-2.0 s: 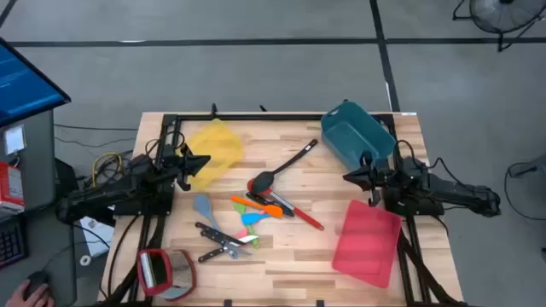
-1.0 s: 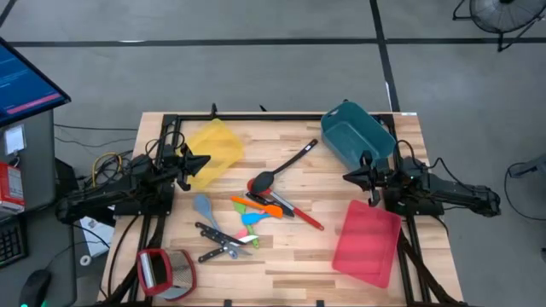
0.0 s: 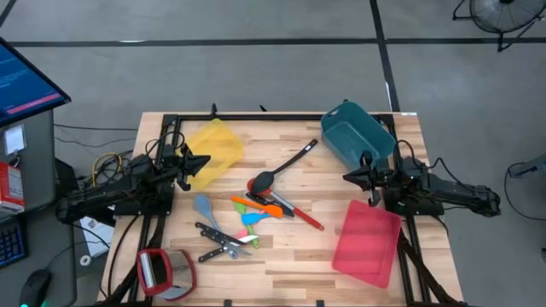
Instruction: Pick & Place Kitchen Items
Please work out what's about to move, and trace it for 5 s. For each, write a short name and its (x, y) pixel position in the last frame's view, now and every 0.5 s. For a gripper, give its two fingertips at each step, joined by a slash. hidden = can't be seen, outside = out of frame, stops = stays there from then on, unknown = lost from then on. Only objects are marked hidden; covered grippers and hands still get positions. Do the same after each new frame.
robot's left gripper: (211, 158)/(211, 158) (211, 158)/(211, 158) (211, 157)/(211, 158) (210, 156)/(210, 157) (208, 155)/(208, 155) (204, 152)/(204, 152) (188, 140)/(188, 141) (219, 147)/(214, 153) (237, 205)/(233, 212) (232, 229)/(229, 238) (235, 226)/(232, 239)
robot's right gripper: (343, 177)/(343, 176) (343, 177)/(343, 176) (343, 177)/(343, 176) (343, 177)/(343, 176) (348, 172)/(348, 171) (354, 161)/(354, 160) (352, 159)/(352, 158) (350, 159)/(350, 158) (350, 160)/(350, 159) (350, 160)/(349, 159) (346, 162)/(346, 162)

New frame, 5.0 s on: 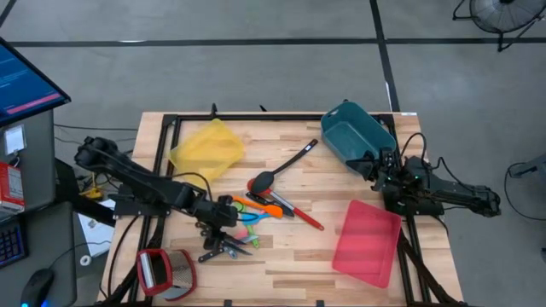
robot's left gripper: (235, 226)/(232, 239) (235, 232)/(231, 244) (231, 238)/(228, 246) (231, 243)/(231, 244) (232, 243)/(232, 243) (238, 233)/(238, 233) (232, 216)/(232, 217) (213, 227)/(211, 236) (208, 227)/(207, 238) (212, 229)/(212, 240) (213, 234)/(213, 238)

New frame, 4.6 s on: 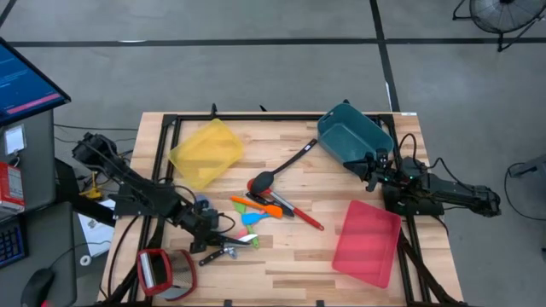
black-handled knife: (222, 238) (222, 237) (222, 226) (216, 173) (217, 154) (210, 154) (203, 154) (206, 156) (209, 161) stops
robot's left gripper: (213, 230)/(212, 240) (214, 235)/(213, 238) (216, 239)/(216, 241) (220, 172)/(221, 173) (219, 162)/(220, 163) (203, 162)/(205, 163) (198, 162)/(200, 163) (202, 163)/(205, 164) (204, 166)/(207, 168) (205, 161)/(214, 167) (215, 159)/(221, 165)
robot's right gripper: (344, 164)/(344, 163) (344, 164)/(344, 163) (344, 164)/(344, 163) (344, 164)/(344, 163) (344, 161)/(344, 161) (344, 161)/(344, 161) (345, 159)/(345, 159) (345, 159)/(345, 159) (345, 159)/(345, 159) (345, 159)/(345, 159) (350, 154)/(349, 153)

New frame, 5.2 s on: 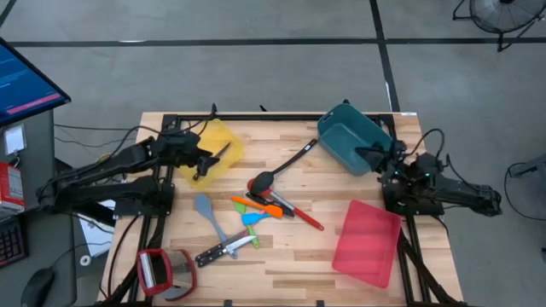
orange spatula: (259, 206) (259, 206) (259, 206) (259, 206) (259, 206) (259, 206) (259, 206) (258, 208) (259, 206) (263, 193) (268, 178)
robot's right gripper: (356, 149)/(356, 148) (325, 155)/(326, 152) (288, 176)/(288, 173) (258, 202)/(258, 193) (238, 211)/(239, 198) (246, 204)/(249, 193) (245, 207)/(247, 196) (248, 208)/(249, 199) (250, 205)/(251, 202) (250, 202)/(250, 202) (242, 195)/(242, 195)

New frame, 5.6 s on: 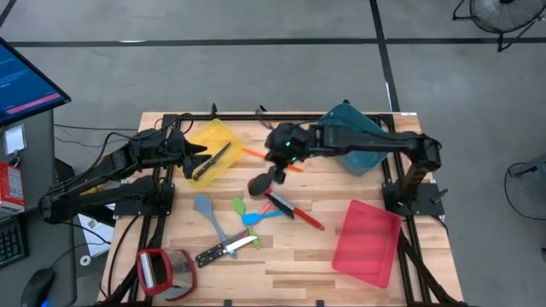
orange spatula: (274, 160) (325, 141) (349, 139) (351, 142) (348, 147) (346, 151) stops
robot's left gripper: (208, 149)/(212, 155) (207, 148)/(212, 155) (204, 142)/(210, 148) (204, 142)/(210, 148) (204, 142)/(210, 148) (215, 160)/(218, 170) stops
robot's right gripper: (266, 157)/(266, 156) (322, 136)/(322, 135) (347, 134)/(347, 134) (345, 140)/(345, 140) (344, 144)/(346, 143) (325, 137)/(332, 130) (288, 188)/(290, 176) (269, 219)/(269, 206) (268, 224)/(268, 212) (270, 214)/(270, 212) (269, 211)/(269, 210)

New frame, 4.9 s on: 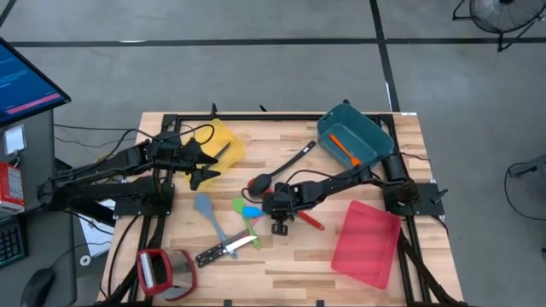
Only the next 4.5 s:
bright blue spatula: (264, 212) (274, 185) (287, 154) (307, 140) (333, 141) (351, 142) stops
robot's left gripper: (218, 162)/(221, 173) (219, 162)/(221, 173) (219, 161)/(221, 172) (219, 157)/(222, 167) (218, 154)/(222, 165) stops
robot's right gripper: (270, 214)/(270, 213) (266, 200)/(266, 199) (281, 167)/(281, 167) (325, 123)/(326, 123) (348, 136)/(348, 136) (352, 140)/(352, 140) (351, 143)/(353, 142) (333, 131)/(341, 126) (293, 160)/(298, 151) (282, 199)/(286, 188)

